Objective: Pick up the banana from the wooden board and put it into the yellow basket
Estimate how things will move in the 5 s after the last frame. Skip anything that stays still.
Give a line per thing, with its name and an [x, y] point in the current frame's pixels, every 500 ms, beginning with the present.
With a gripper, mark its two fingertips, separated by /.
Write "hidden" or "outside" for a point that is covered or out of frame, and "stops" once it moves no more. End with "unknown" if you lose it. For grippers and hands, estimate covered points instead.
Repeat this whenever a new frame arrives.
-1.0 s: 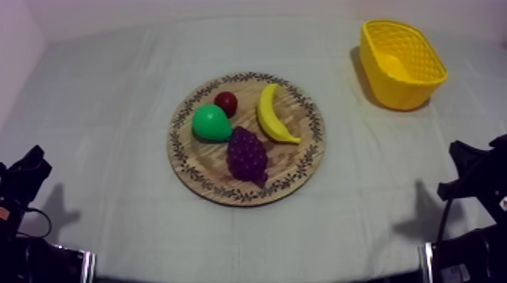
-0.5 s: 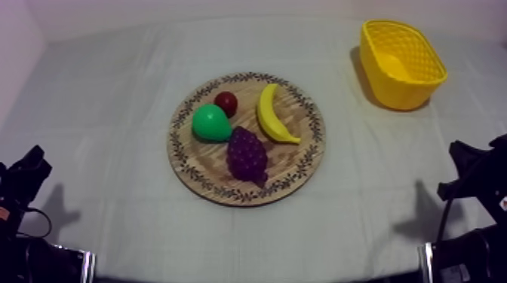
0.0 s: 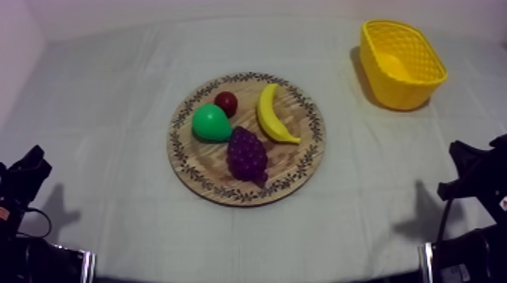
robot's right gripper: [453, 146]/[454, 146] [453, 146]/[454, 146] [453, 146]/[454, 145] [454, 145]/[454, 145] [462, 113]/[463, 113] [441, 42]/[441, 42] [358, 18]/[358, 17] [304, 31]/[305, 31] [297, 25]/[303, 23] [268, 48]/[323, 29] [261, 80]/[311, 59]

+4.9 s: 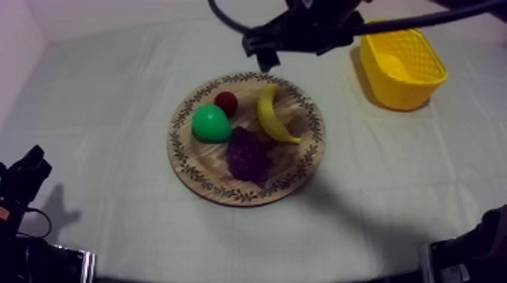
yellow banana: [273, 119] [273, 119] [273, 119] [273, 119] [290, 95] [337, 44] [390, 25] [417, 37] [411, 54] [402, 64] [395, 64]
robot's right gripper: [261, 69]/[314, 47] [256, 99]/[299, 82] [251, 111]/[287, 96] [251, 119]/[278, 106] [263, 103]/[279, 97] [309, 26]/[327, 24] [380, 3]/[396, 5] [403, 26]/[417, 26] [391, 40]/[416, 37] [436, 21]/[445, 23] [471, 55]/[472, 56]

